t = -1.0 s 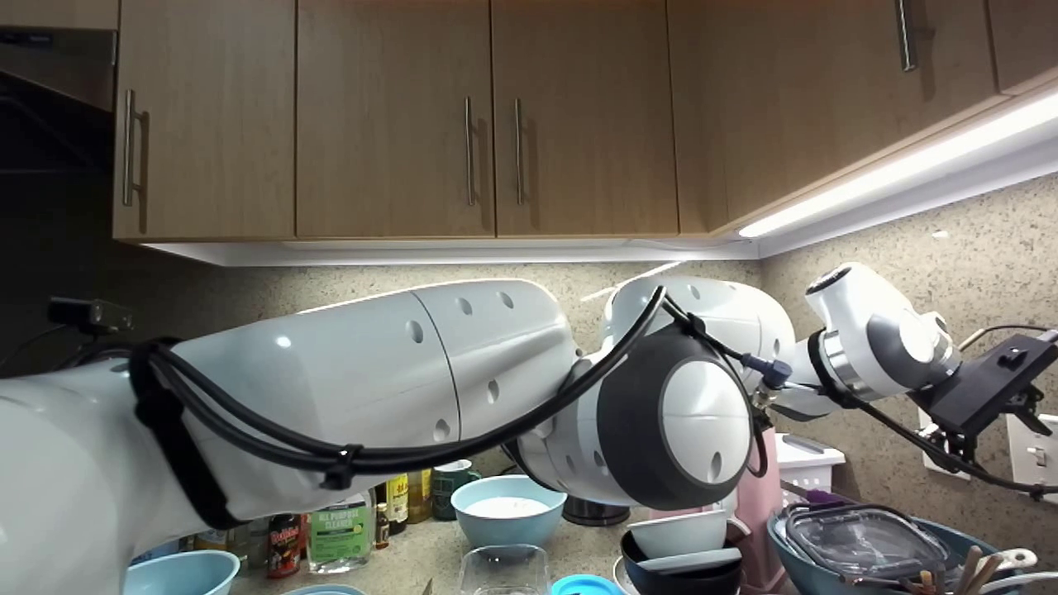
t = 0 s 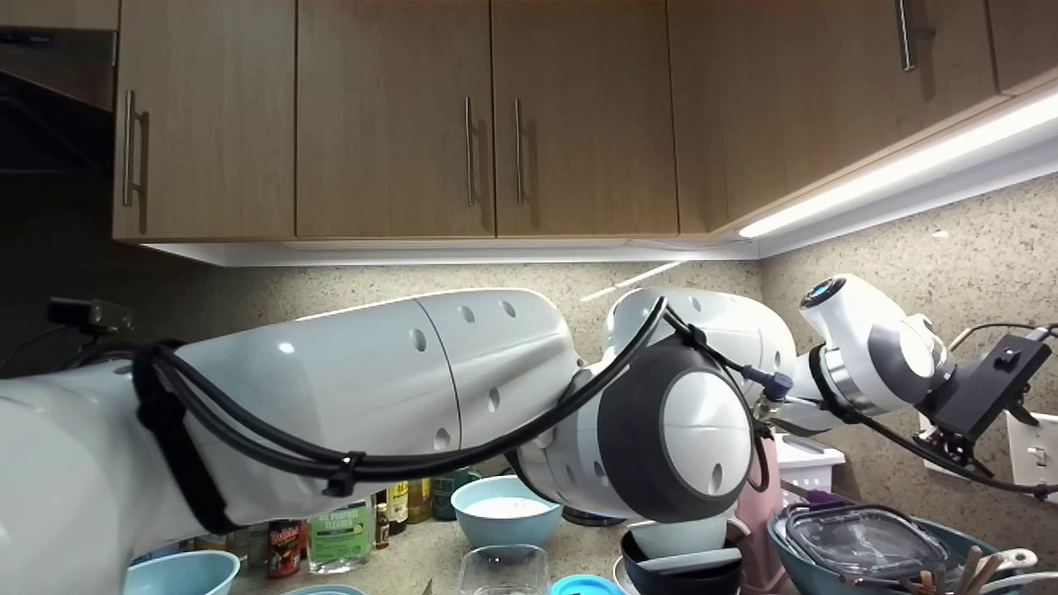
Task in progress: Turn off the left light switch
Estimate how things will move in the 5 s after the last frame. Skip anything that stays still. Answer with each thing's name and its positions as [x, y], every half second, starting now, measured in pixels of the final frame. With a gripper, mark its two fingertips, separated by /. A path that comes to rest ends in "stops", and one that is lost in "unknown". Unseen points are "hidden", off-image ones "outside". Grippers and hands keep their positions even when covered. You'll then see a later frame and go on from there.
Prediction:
gripper: [1031, 424]/[989, 472] [1038, 431]/[1000, 481] outside/[1021, 525] [1056, 452]/[1012, 501] [1042, 434]/[996, 481] [1037, 436]/[991, 482] [1035, 440]/[988, 485] [1029, 421]/[986, 468] stops

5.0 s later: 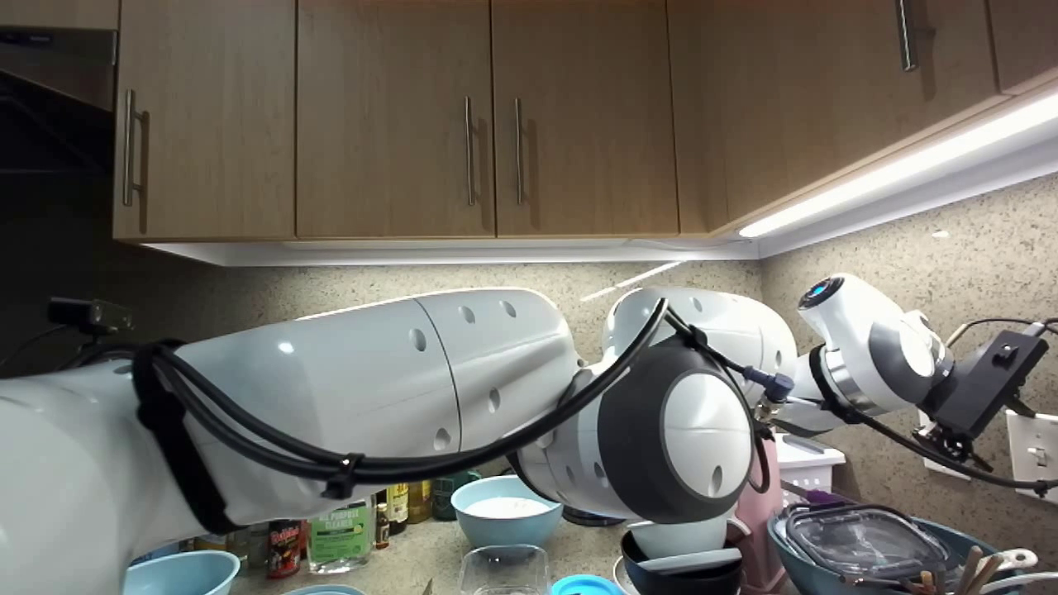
gripper: [1027, 417]/[988, 466] [1047, 471]/[996, 514] [1046, 474]/[987, 512] [1027, 418]/[977, 461] [1029, 436]/[981, 480] [1040, 438]/[996, 485] [1041, 442]/[997, 489] [1046, 466]/[1002, 513] [1039, 466]/[995, 513] [1039, 454]/[994, 501] [1012, 432]/[967, 476]

